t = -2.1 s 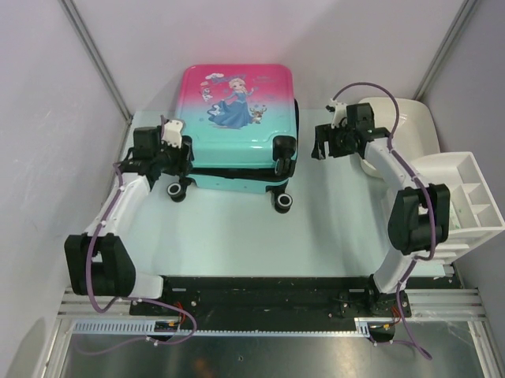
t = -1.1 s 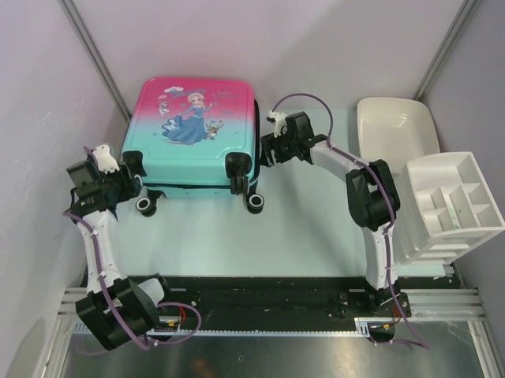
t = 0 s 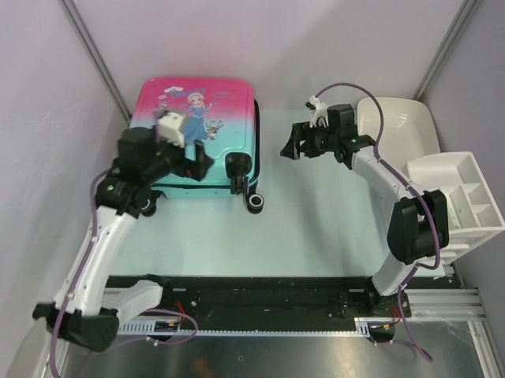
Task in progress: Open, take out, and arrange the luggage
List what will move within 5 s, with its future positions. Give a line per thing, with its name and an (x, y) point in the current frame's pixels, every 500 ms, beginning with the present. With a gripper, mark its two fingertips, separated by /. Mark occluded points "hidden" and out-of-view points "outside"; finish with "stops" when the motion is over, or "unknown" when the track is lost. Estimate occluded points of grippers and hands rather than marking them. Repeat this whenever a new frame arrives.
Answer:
pink and teal suitcase: (193, 139) (193, 139) (193, 139) (192, 137) (190, 132) (185, 128) (178, 126) (164, 123) (124, 120) stops
robot's left gripper: (186, 149)/(212, 159) (238, 178)/(264, 186) (231, 177)/(258, 183) (235, 179)/(245, 179) (209, 166)/(220, 167) (168, 123)/(196, 137) (221, 171)/(233, 187) (161, 143)/(181, 150) (121, 134)/(150, 138) (161, 145)/(185, 158) (200, 162)/(214, 182)
robot's right gripper: (282, 153)/(299, 150) (283, 153)/(300, 149) (282, 153)/(299, 150) (281, 153)/(296, 148) (256, 150)/(263, 144) (227, 142)/(235, 135) (205, 131)/(212, 121) (199, 124)/(207, 113) (241, 141)/(255, 131) (281, 152)/(297, 140) (307, 161)/(326, 144)

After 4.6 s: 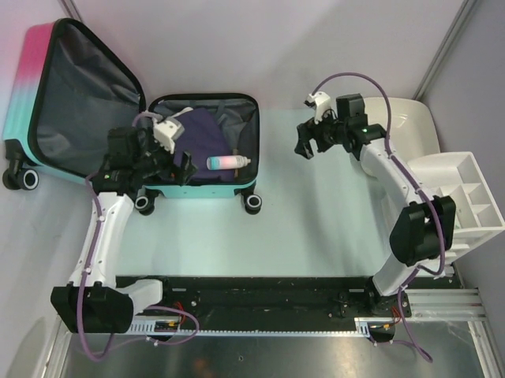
white, pink and teal bottle: (228, 162) (228, 162) (228, 162) (228, 162) (227, 141) (229, 122) (242, 113) (252, 115) (281, 108) (353, 118) (451, 154)
robot's left gripper: (176, 152)/(197, 168) (206, 159)/(218, 180) (216, 134)/(226, 156) (230, 150)/(236, 168) (233, 144)/(235, 147) (230, 119)/(236, 124) (247, 105)/(253, 112) (257, 109)/(263, 117) (260, 108)/(268, 118) (252, 115)/(268, 137) (263, 130)/(276, 151)
robot's right gripper: (295, 151)/(312, 138) (310, 161)/(329, 143) (310, 162)/(329, 144) (316, 161)/(333, 147) (313, 151)/(330, 140) (304, 116)/(320, 116) (269, 97)/(279, 102) (251, 106)/(259, 108) (253, 107)/(258, 107) (343, 89)/(355, 86) (464, 150)/(486, 154)

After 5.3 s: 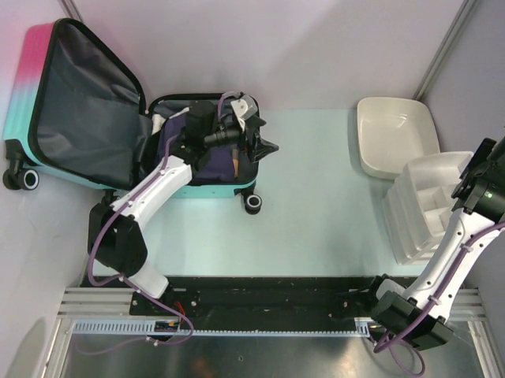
robot's left gripper: (267, 125)/(279, 147) (267, 127)/(279, 148) (263, 125)/(276, 145) (262, 124)/(275, 143) (248, 121)/(263, 136) (225, 136)/(239, 146) (233, 150)/(248, 155) (204, 156)/(223, 159) (215, 148)/(232, 155) (231, 176)/(238, 181) (237, 172)/(244, 175)
robot's right gripper: (480, 171)/(500, 179) (488, 162)/outside (490, 161)/outside (487, 170)/outside (473, 157)/outside (426, 114)/(465, 119) (371, 119)/(402, 115) (366, 120)/(395, 117) (363, 122)/(392, 118) stops

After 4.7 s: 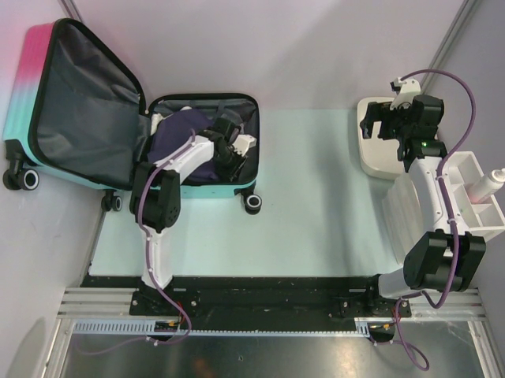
tan cosmetic bottle with grey cap: (234, 165) (234, 148) (234, 145) (237, 146) (239, 147) (238, 144) (240, 157) (236, 156) (231, 136) (245, 122) (255, 124)
robot's left gripper: (232, 181)/(237, 184) (233, 157)/(242, 160) (226, 135)/(237, 138) (228, 147)/(238, 148) (240, 152)/(244, 152) (236, 148)/(241, 149) (239, 174)/(243, 174) (239, 169)/(244, 168) (230, 140)/(235, 140) (243, 124)/(247, 128) (256, 136)/(260, 142)
robot's right gripper: (362, 124)/(390, 120) (362, 123)/(390, 120) (358, 123)/(385, 120) (351, 124)/(379, 120) (341, 126)/(367, 120) (323, 130)/(345, 123) (323, 134)/(345, 128) (327, 135)/(349, 129) (320, 132)/(342, 126) (279, 113)/(297, 103) (250, 125)/(265, 112)

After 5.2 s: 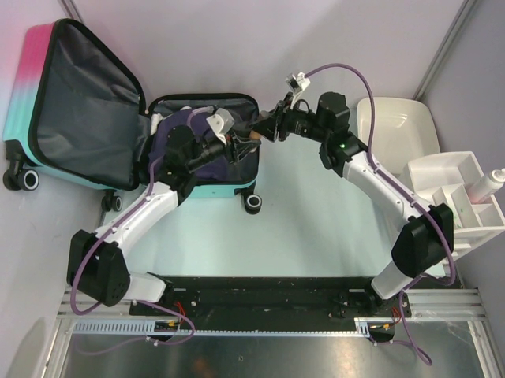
tan cosmetic bottle with grey cap: (260, 126) (310, 117) hidden hidden hidden hidden hidden (494, 214) stops
robot's left gripper: (257, 135)/(261, 140) (249, 130)/(265, 153) (254, 140)/(268, 162) (263, 134)/(275, 158) (267, 131)/(279, 154) (269, 125)/(281, 147) (269, 121)/(281, 142) (267, 120)/(279, 140) (227, 102)/(245, 113) (185, 120)/(209, 126) (157, 140)/(182, 147)
robot's right gripper: (251, 125)/(256, 120) (288, 112)/(295, 107) (413, 150)/(427, 146) (494, 192)/outside outside (503, 189)/outside (495, 185)/outside (483, 133)/outside (360, 106)/(386, 104) (357, 124)/(378, 124) (352, 139)/(356, 140)

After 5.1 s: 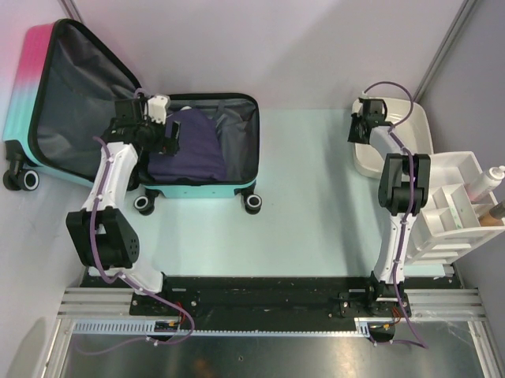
cream plastic tub: (391, 138) (361, 136) (337, 136) (337, 136) (334, 137) (321, 139) (314, 139) stops
robot's left gripper: (154, 141)/(179, 148) (168, 147)/(187, 162) (188, 154)/(196, 173) (190, 155)/(194, 179) (194, 157)/(197, 168) (195, 151)/(195, 151) (191, 140)/(191, 140) (192, 144)/(192, 144) (187, 154)/(187, 154) (175, 144)/(187, 164) (175, 139)/(190, 158)
robot's right gripper: (349, 139)/(352, 140) (309, 137)/(314, 139) (292, 137)/(304, 141) (290, 138)/(304, 143) (288, 139)/(302, 143) (268, 139)/(280, 143) (272, 133)/(285, 128) (230, 161)/(233, 137) (212, 173)/(210, 148) (203, 146)/(203, 143) (201, 133)/(203, 129)

